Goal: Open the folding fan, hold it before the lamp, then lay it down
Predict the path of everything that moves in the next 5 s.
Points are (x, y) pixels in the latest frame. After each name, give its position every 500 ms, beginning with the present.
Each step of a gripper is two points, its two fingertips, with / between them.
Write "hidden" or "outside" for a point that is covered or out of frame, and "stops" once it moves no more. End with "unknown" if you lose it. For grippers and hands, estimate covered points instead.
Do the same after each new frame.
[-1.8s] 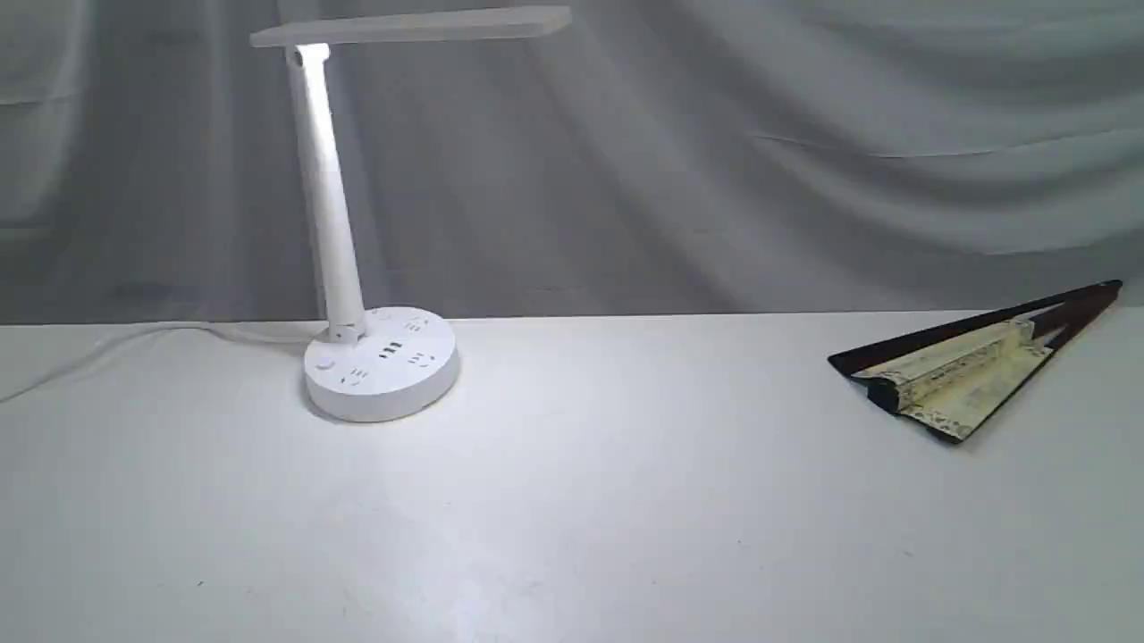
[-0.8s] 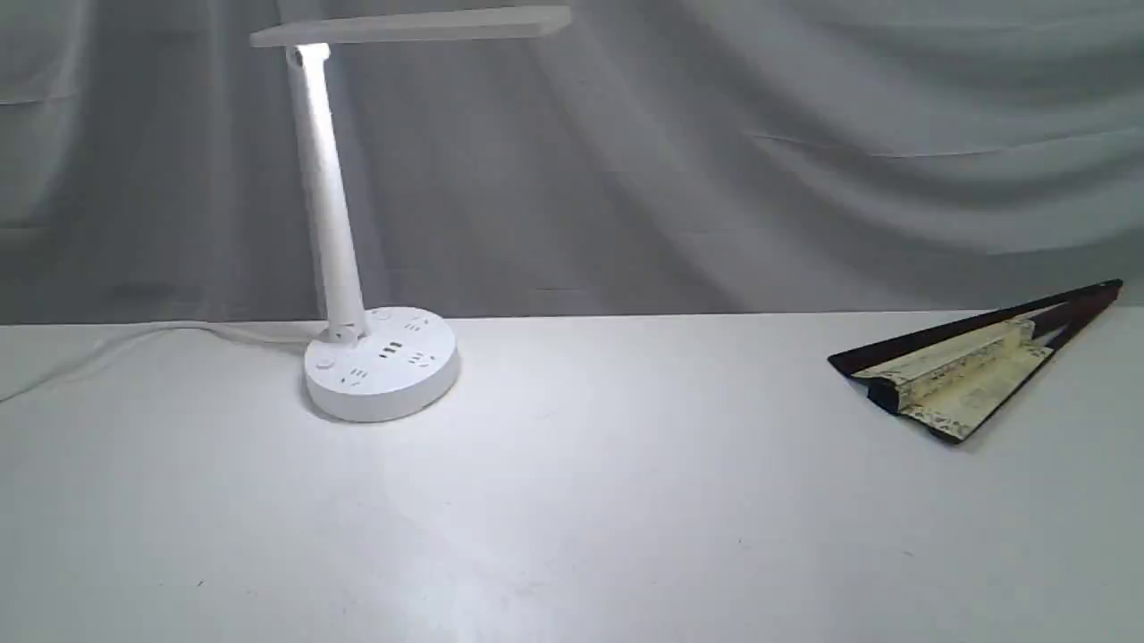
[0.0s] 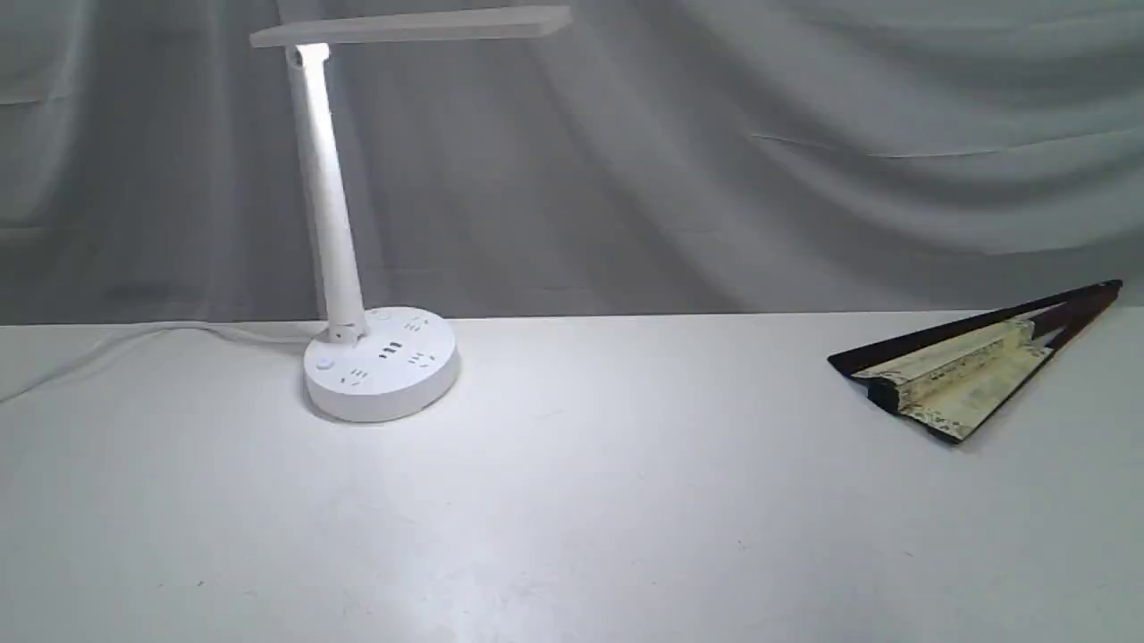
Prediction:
robot's left gripper: outside outside outside (21, 466)/(21, 466) (82, 535)/(82, 535) stops
robot's right gripper: outside outside (1077, 325)/(1077, 325) (998, 322)/(998, 322) (993, 363)/(993, 363) (971, 417)/(971, 417) (975, 395)/(975, 395) (960, 376)/(960, 376) (947, 421)/(947, 421) (837, 444)/(837, 444) (863, 318)/(916, 340)

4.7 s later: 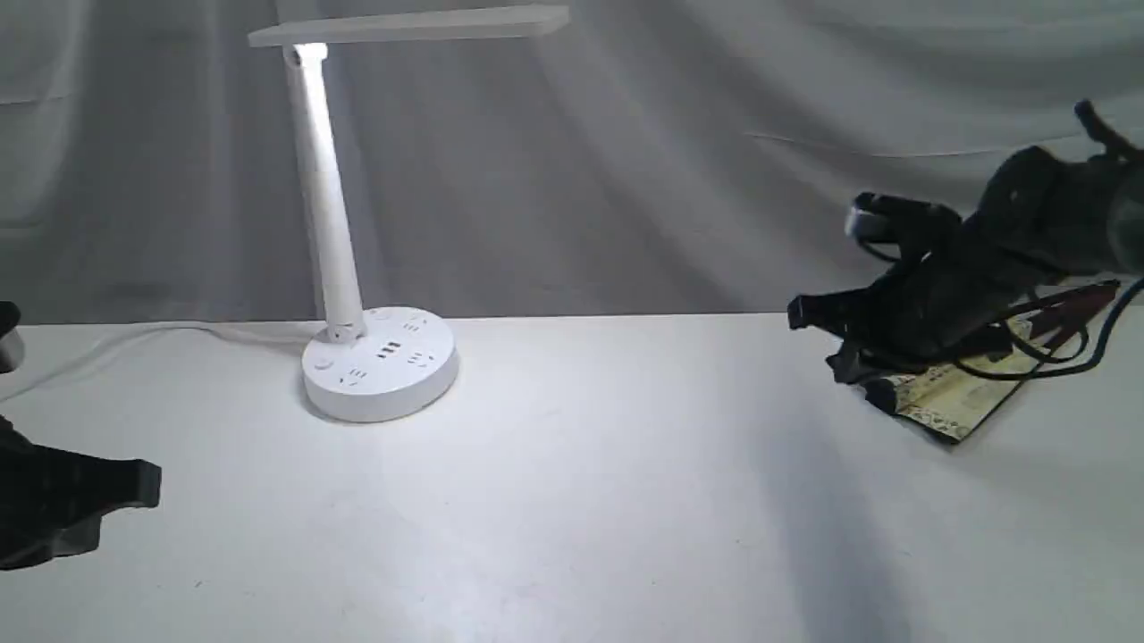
robot's right gripper: (841, 389)/(841, 389) (890, 333)/(942, 370) (897, 347)/(937, 380) (903, 374)/(926, 393) (912, 394)/(912, 394) (910, 375)/(926, 387) (919, 337)/(974, 374) (906, 324)/(968, 351) (895, 362)/(953, 388) (901, 360)/(940, 382) (898, 371)/(942, 396)

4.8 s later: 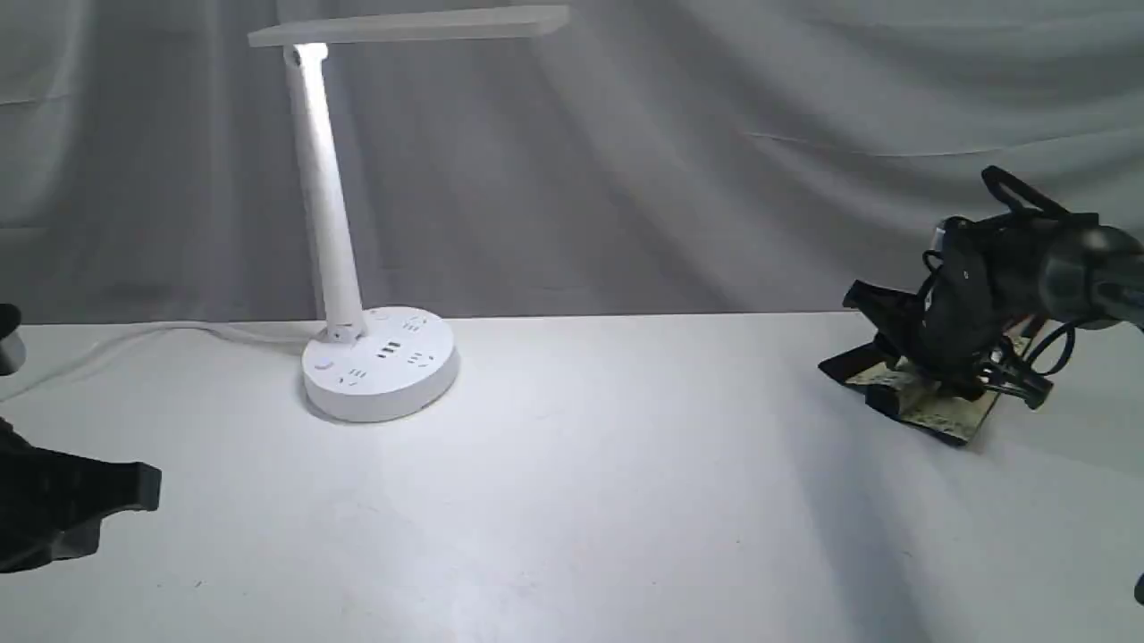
folding fan with dark red ribs: (946, 370) (939, 379) (932, 388) (883, 414) (827, 442) (803, 506) (789, 523) (781, 520) (761, 502) stops
robot's left gripper: (90, 536)/(90, 536) (90, 536)/(90, 536) (90, 536)/(90, 536) (90, 536)/(90, 536) (90, 536)/(90, 536) (88, 545)/(88, 545) (85, 561)/(85, 561) (85, 566)/(85, 566) (125, 537)/(139, 537) (317, 439)/(342, 441) (492, 387)/(494, 387)
robot's right gripper: (897, 360)/(947, 388) (901, 379)/(935, 399) (911, 400)/(931, 409) (891, 433)/(908, 437) (830, 464)/(844, 464) (831, 551)/(842, 547) (850, 598)/(851, 586) (871, 496)/(863, 462) (819, 515)/(822, 467) (748, 505)/(796, 492) (773, 526)/(774, 526)

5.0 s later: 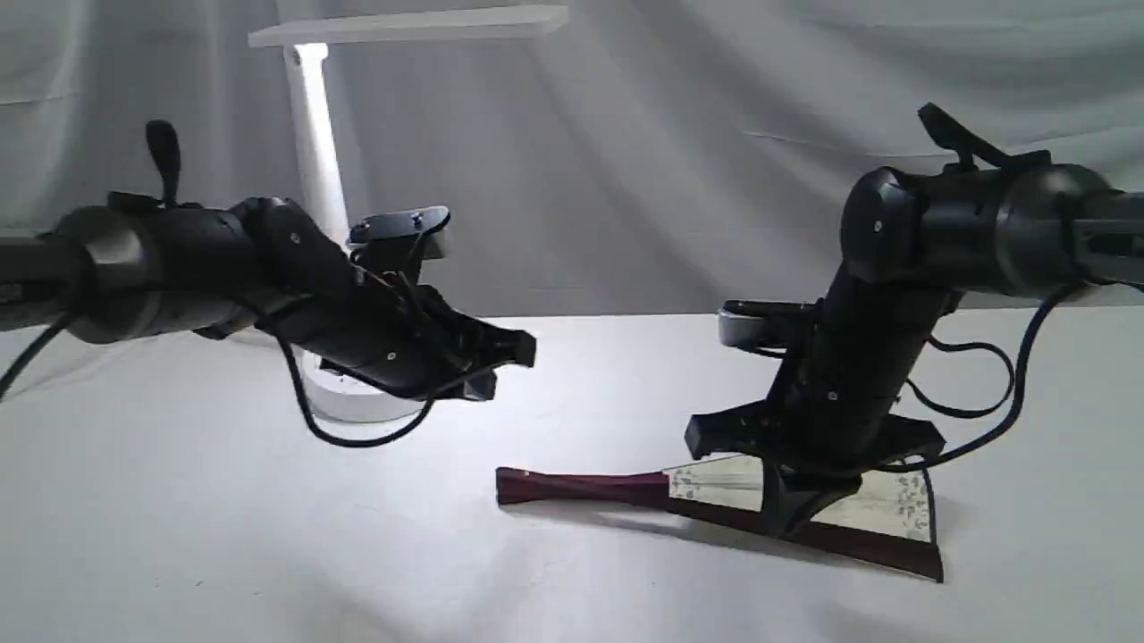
folding fan with dark red ribs: (761, 502) (761, 502) (761, 502) (760, 497) (752, 489) (742, 480) stops
robot's left gripper: (486, 391)/(488, 391) (517, 400)/(517, 400) (525, 422)/(525, 422) (531, 438)/(531, 438) (549, 497)/(549, 497) (577, 535)/(577, 535) (629, 569)/(629, 569) (577, 510)/(577, 510) (405, 513)/(405, 513) (247, 562)/(247, 562) (214, 597)/(214, 597)
robot's right gripper: (773, 524)/(774, 524) (786, 543)/(786, 543) (815, 494)/(815, 494) (844, 513)/(844, 513) (839, 503)/(839, 503) (825, 463)/(825, 463) (805, 398)/(805, 398) (814, 429)/(814, 429) (807, 496)/(807, 496) (770, 572)/(770, 572) (744, 495)/(789, 536)

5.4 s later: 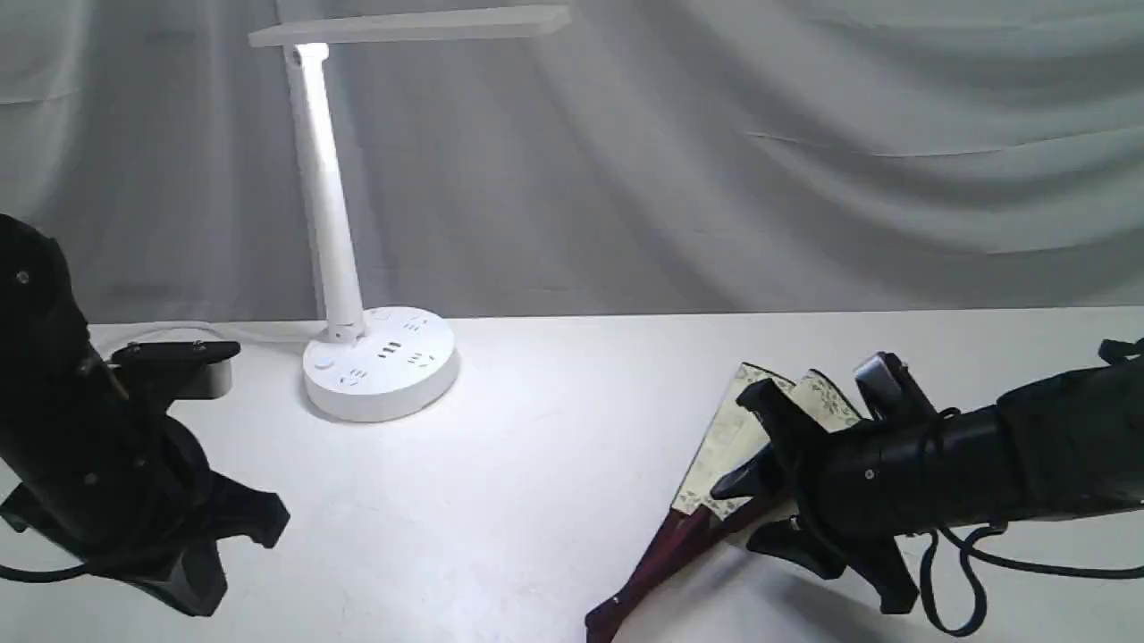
folding fan with dark red ribs: (742, 475) (742, 475) (742, 475) (742, 475) (742, 475) (741, 475) (738, 473) (738, 473) (738, 473) (735, 473) (718, 469)
robot's left gripper: (214, 597)/(214, 597) (219, 587)/(219, 587) (219, 586)/(219, 586) (219, 586)/(219, 586) (220, 586)/(220, 586) (221, 586)/(221, 586) (221, 585)/(221, 585) (223, 579)/(223, 579) stops
robot's right gripper: (716, 488)/(751, 538) (712, 488)/(746, 539) (681, 498)/(722, 555) (664, 518)/(706, 576) (668, 517)/(710, 574) (691, 485)/(734, 538) (710, 475)/(743, 532) (721, 488)/(743, 528) (716, 486)/(740, 533) (712, 496)/(728, 530) (700, 507)/(707, 518)

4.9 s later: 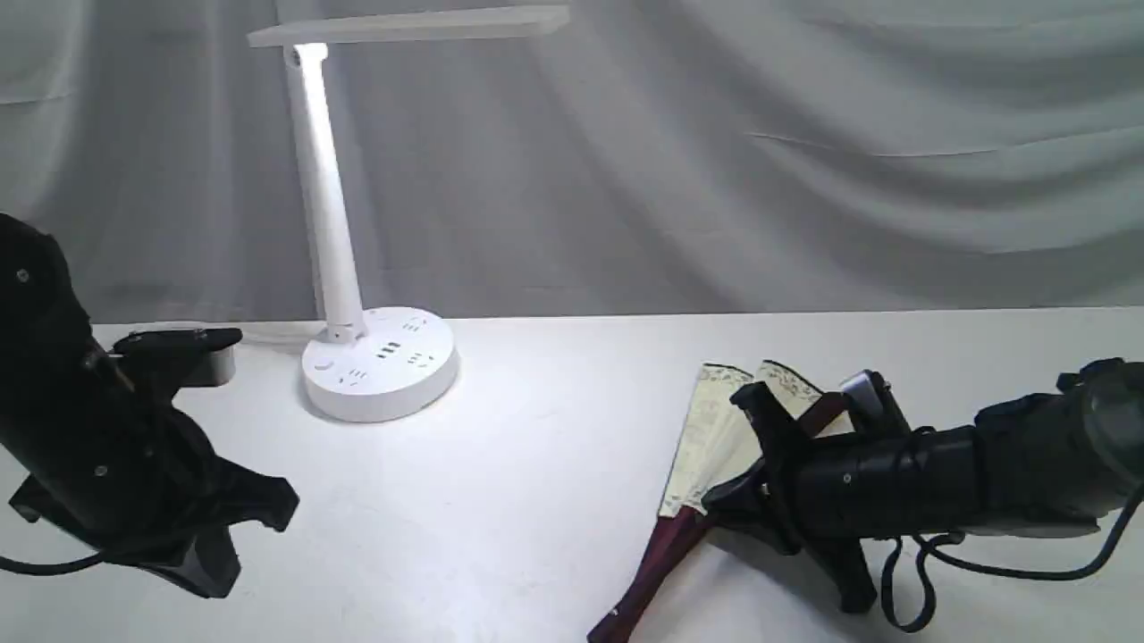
folding fan with dark red ribs: (722, 472) (704, 457) (683, 439) (676, 433) stops
robot's left gripper: (229, 579)/(229, 579) (229, 579)/(229, 579) (229, 579)/(229, 579) (222, 488)/(222, 488) (323, 475)/(323, 475) (349, 493)/(349, 493) (323, 521)/(323, 521) (350, 611)/(350, 611) (266, 550)/(266, 550) (234, 428)/(234, 428) (283, 429)/(292, 427)
robot's right gripper: (706, 507)/(712, 519) (705, 485)/(708, 493) (688, 466)/(690, 473) (681, 459)/(683, 466) stops

